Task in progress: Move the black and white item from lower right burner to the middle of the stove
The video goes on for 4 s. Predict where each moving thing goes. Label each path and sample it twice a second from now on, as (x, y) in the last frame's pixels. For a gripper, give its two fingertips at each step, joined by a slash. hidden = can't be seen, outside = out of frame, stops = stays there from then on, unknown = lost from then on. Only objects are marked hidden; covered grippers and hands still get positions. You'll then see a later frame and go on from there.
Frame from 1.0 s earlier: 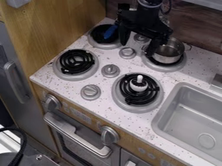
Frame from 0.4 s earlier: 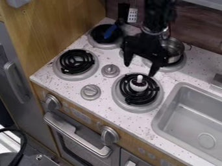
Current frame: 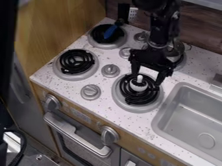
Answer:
black and white toy mushroom: (139, 84) (139, 84) (139, 84) (139, 84) (123, 67) (101, 44) (96, 46) (112, 54) (111, 54)
black robot gripper: (134, 76)/(157, 85) (129, 73)/(151, 80) (129, 77)/(148, 83) (134, 82)/(145, 85) (118, 65)/(127, 67) (97, 43)/(106, 45) (92, 47)/(101, 48) (107, 56)/(116, 58) (106, 56)/(116, 58)

